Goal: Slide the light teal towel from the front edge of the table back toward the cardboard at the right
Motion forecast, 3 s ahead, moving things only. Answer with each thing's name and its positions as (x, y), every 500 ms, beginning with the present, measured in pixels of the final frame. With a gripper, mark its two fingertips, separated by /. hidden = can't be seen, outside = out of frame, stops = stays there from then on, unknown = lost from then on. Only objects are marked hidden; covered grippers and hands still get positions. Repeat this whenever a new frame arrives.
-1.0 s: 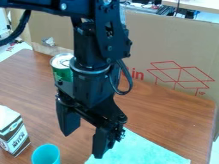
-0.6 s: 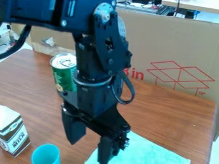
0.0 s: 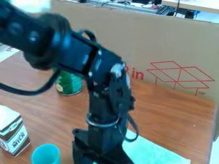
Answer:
light teal towel: (138, 163) (141, 162) (160, 151) (180, 131) (174, 125) (160, 122) (160, 122)
black robot gripper: (83, 163)/(112, 163) (93, 163)/(122, 163) (118, 161)/(146, 163) (143, 139)/(170, 151) (137, 127)/(165, 136) (120, 109)/(148, 118) (110, 108)/(139, 118)

